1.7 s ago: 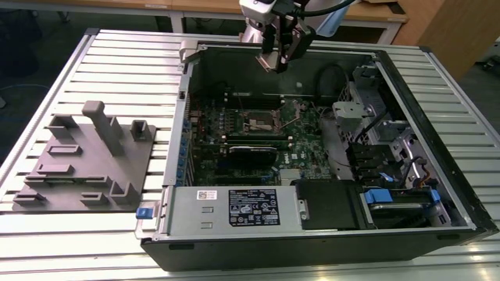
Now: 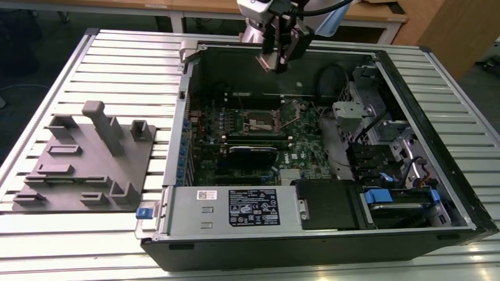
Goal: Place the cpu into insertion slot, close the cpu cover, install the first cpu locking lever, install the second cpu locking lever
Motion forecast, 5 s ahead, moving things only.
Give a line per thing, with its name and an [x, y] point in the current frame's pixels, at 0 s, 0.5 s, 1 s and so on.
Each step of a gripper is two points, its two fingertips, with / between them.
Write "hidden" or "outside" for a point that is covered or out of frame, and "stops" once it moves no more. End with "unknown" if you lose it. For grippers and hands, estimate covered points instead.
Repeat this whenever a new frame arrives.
cpu with gray grip block: [267, 62] [267, 62] [267, 63] [266, 64] [266, 65] [266, 66] [266, 67] [266, 69] [265, 71] stops
gripper: [277, 80]/[266, 65] [277, 81]/[267, 66] [276, 82]/[267, 66] [275, 82]/[268, 67] [275, 83]/[268, 67] [274, 83]/[268, 67] [274, 84]/[268, 68] [273, 87]/[268, 71] [272, 90]/[268, 74] stops

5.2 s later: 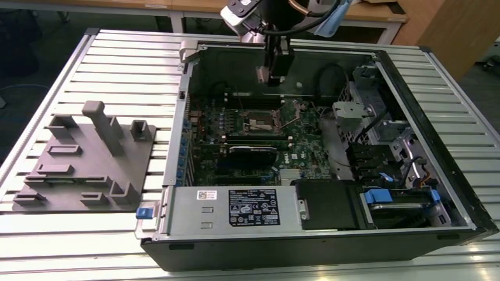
cpu with gray grip block: [265, 75] [264, 76] [264, 77] [263, 79] [263, 79] [263, 81] [263, 82] [263, 84] [262, 87] stops
gripper: [271, 93]/[268, 78] [270, 93]/[267, 78] [269, 96]/[266, 80] [269, 97]/[266, 82] [269, 97]/[266, 82] [269, 98]/[266, 83] [268, 100]/[266, 84] [268, 102]/[266, 86] [268, 104]/[265, 89] stops

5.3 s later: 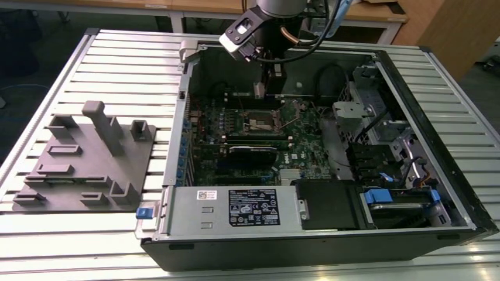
cpu with gray grip block: [262, 91] [263, 92] [264, 94] [264, 96] [263, 99] [263, 102] [262, 105] [261, 107] stops
gripper: [267, 108]/[265, 93] [268, 108]/[266, 93] [269, 110]/[267, 95] [269, 112]/[267, 97] [269, 115]/[267, 100] [268, 118]/[266, 103] [268, 121]/[265, 106] [266, 123]/[264, 108] stops

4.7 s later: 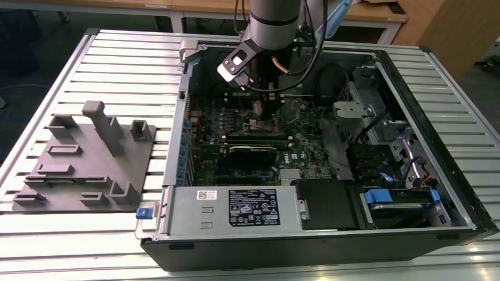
cpu with gray grip block: [261, 109] [261, 111] [261, 113] [260, 115] [260, 117] [260, 119] stops
gripper: [265, 124]/[263, 109] [265, 124]/[263, 110] [265, 127]/[263, 112] [264, 129]/[262, 115] [264, 131]/[262, 117] [263, 133]/[261, 118] stops

